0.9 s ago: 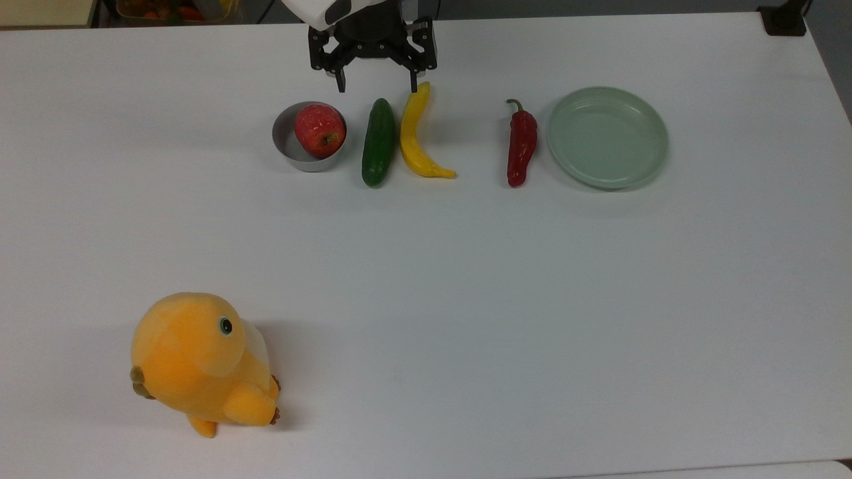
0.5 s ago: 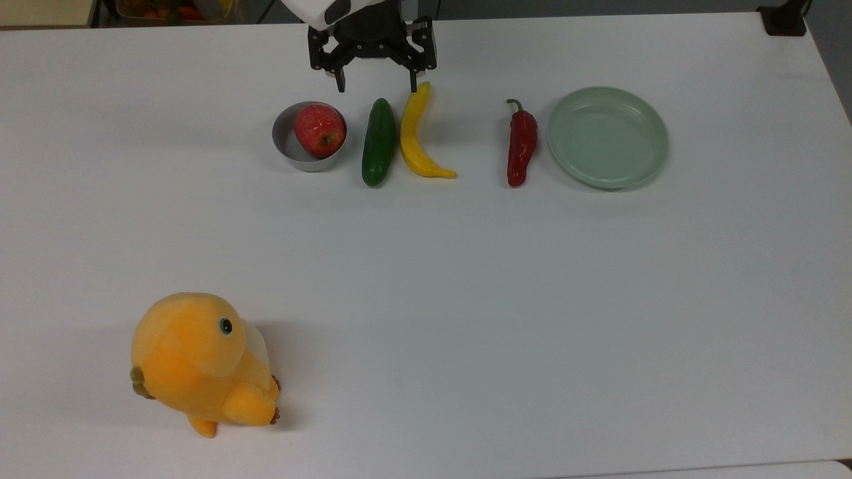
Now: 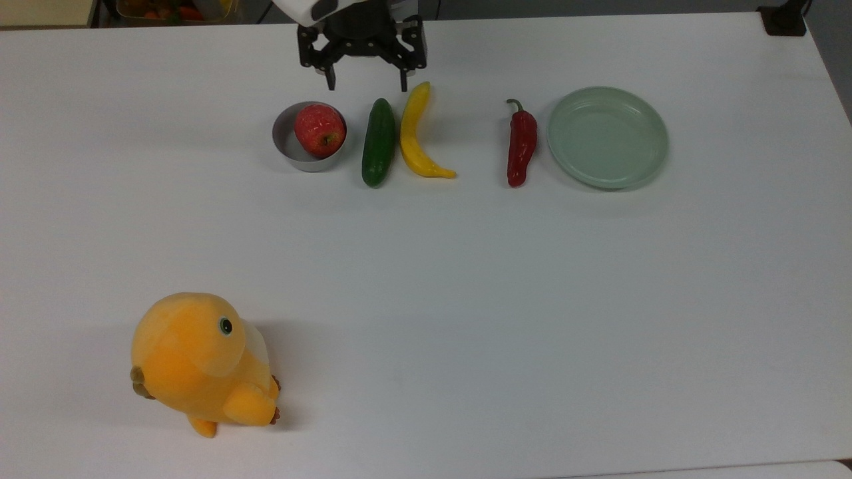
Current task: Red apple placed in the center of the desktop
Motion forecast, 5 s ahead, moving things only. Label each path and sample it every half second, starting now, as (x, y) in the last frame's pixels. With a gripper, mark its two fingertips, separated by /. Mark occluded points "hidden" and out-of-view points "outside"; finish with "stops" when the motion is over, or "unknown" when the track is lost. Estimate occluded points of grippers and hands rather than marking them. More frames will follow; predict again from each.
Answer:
red apple: (319, 130) (319, 130) (319, 130) (319, 130) (320, 130) (325, 129) (325, 128) (317, 114) (352, 128) (393, 166) (439, 212)
black robot gripper: (332, 89)/(405, 90) (263, 84)/(335, 90) (263, 97)/(331, 88) (277, 116)/(338, 100) (290, 131)/(345, 109) (297, 134)/(346, 117) (299, 133)/(344, 117) (295, 113)/(337, 101) (329, 125)/(375, 114) (369, 160)/(419, 153) (415, 206)/(465, 205)

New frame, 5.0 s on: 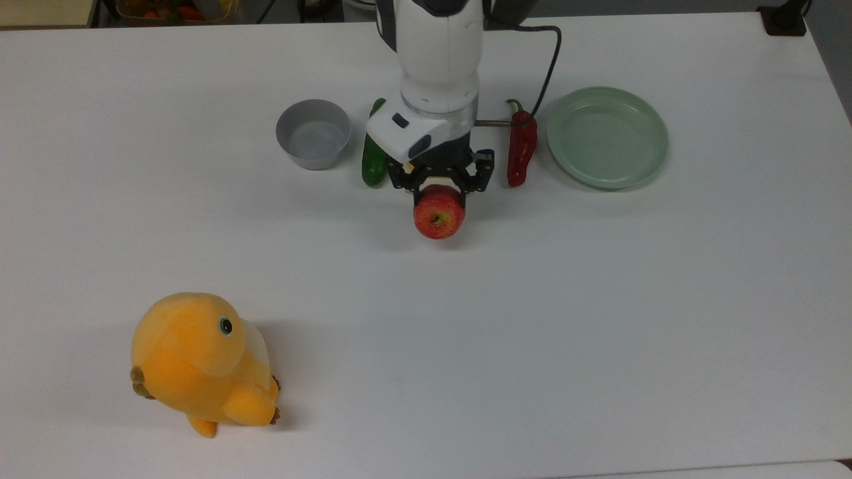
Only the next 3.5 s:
red apple: (439, 212) (455, 226) (454, 227) (442, 230) (430, 251) (451, 255) (453, 263) (449, 265)
black robot gripper: (415, 206)/(465, 205) (432, 219)/(479, 219) (431, 221)/(479, 221) (419, 223)/(467, 224) (403, 222)/(465, 227) (397, 205)/(462, 211) (379, 142)/(449, 151) (353, 88)/(427, 100)

